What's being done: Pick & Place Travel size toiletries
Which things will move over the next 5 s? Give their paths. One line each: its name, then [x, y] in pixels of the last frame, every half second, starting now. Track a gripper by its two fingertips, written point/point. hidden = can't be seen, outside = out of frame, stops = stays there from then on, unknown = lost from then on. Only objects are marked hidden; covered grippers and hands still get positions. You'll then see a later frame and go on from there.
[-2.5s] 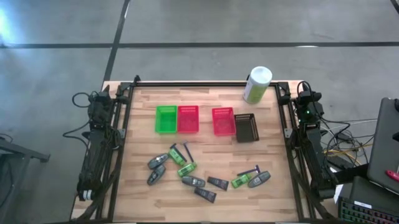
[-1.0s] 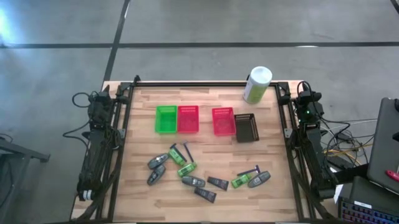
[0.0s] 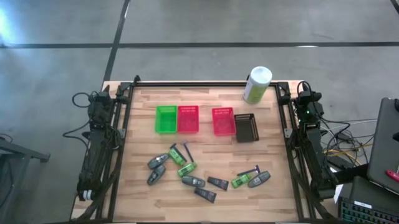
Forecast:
robot's left gripper: [109, 86]/[119, 86] [109, 86]/[119, 86] [109, 86]/[119, 86] [109, 86]/[119, 86] [107, 85]/[118, 87] [109, 86]/[119, 86] [129, 84]/[132, 83] [163, 97]/[166, 103] [177, 124]/[179, 135] [176, 131]/[176, 142] [176, 132]/[176, 142]
robot's right gripper: [287, 84]/[302, 83] [287, 84]/[302, 83] [287, 84]/[302, 83] [273, 94]/[273, 88] [261, 104]/[259, 92] [228, 133]/[225, 121] [235, 145]/[234, 132] [235, 145]/[234, 132] [231, 142]/[232, 130] [259, 165]/[256, 153] [273, 181]/[266, 169]

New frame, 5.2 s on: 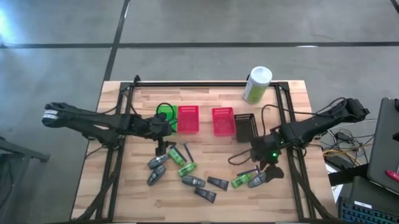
gray toiletry bottle: [259, 179] [259, 179] [259, 179] [259, 179] [259, 179] [259, 180] [258, 181] [255, 176] [244, 159] [235, 147] [235, 147]
robot's left gripper: [176, 131]/[176, 142] [175, 132]/[175, 143] [175, 132]/[175, 143] [175, 132]/[175, 142] [175, 132]/[175, 142] [175, 132]/[176, 142] [176, 132]/[176, 142] [182, 128]/[183, 139] [189, 122]/[190, 132] [193, 118]/[194, 131] [216, 129]/[212, 140]
robot's right gripper: [265, 184]/[261, 172] [262, 186]/[262, 177] [265, 181]/[261, 166] [268, 185]/[263, 169] [266, 190]/[261, 174] [266, 189]/[262, 174] [262, 188]/[260, 178] [262, 186]/[260, 177] [253, 167]/[255, 160] [233, 153]/[234, 148] [235, 154]/[235, 148]

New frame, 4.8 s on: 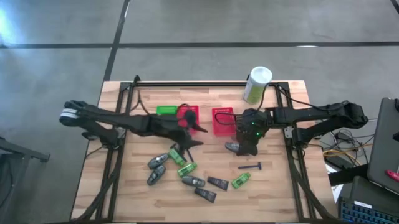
gray toiletry bottle: [237, 148] [232, 146] [228, 145] [224, 144] [221, 144] [220, 142] [199, 124] [176, 113] [163, 115] [161, 119] [161, 121]
robot's left gripper: [208, 132]/[204, 143] [221, 133]/[217, 143] [222, 135]/[217, 145] [222, 139]/[219, 146] [222, 140]/[219, 146] [219, 138]/[217, 143] [203, 120]/[203, 125] [165, 110]/[168, 113] [157, 111]/[160, 111] [160, 112]/[164, 113] [159, 109]/[164, 111]
robot's right gripper: [237, 155]/[237, 150] [232, 153]/[232, 147] [225, 152]/[225, 146] [222, 151]/[222, 145] [221, 151]/[221, 145] [225, 151]/[227, 142] [240, 138]/[245, 128] [249, 129]/[256, 119] [244, 132]/[251, 121] stops

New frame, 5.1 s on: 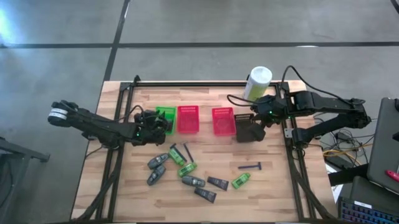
gray toiletry bottle: [158, 161] [158, 161] [158, 161] [158, 161] [158, 161] [159, 162] [160, 160] [162, 143] [164, 126] [166, 120] [168, 121]
robot's left gripper: [160, 111]/[165, 112] [172, 133]/[174, 136] [174, 145]/[176, 148] [149, 155]/[153, 159] [150, 158]/[156, 166] [155, 161]/[160, 170] [158, 160]/[162, 168] [160, 150]/[166, 157] [163, 117]/[170, 119] stops

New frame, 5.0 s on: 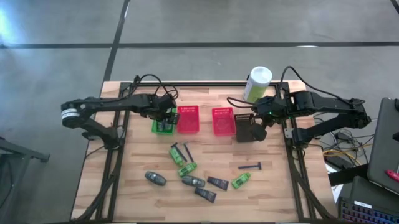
dark disposable razor: [250, 166] [250, 166] [250, 166] [250, 166] [250, 166] [250, 166] [251, 164] [255, 154] [249, 130] [246, 128] [246, 129]
robot's left gripper: [162, 117]/[172, 119] [166, 119]/[174, 125] [166, 148]/[167, 159] [166, 148]/[169, 159] [166, 148]/[169, 159] [167, 146]/[170, 157] stops
robot's right gripper: [247, 130]/[254, 118] [247, 130]/[254, 118] [251, 144]/[255, 131] [263, 174]/[261, 161] [259, 173]/[257, 165] [257, 171]/[256, 164] [256, 169]/[256, 167] [253, 161]/[254, 160] [246, 132]/[248, 132] [245, 134]/[248, 133] [237, 135]/[244, 130]

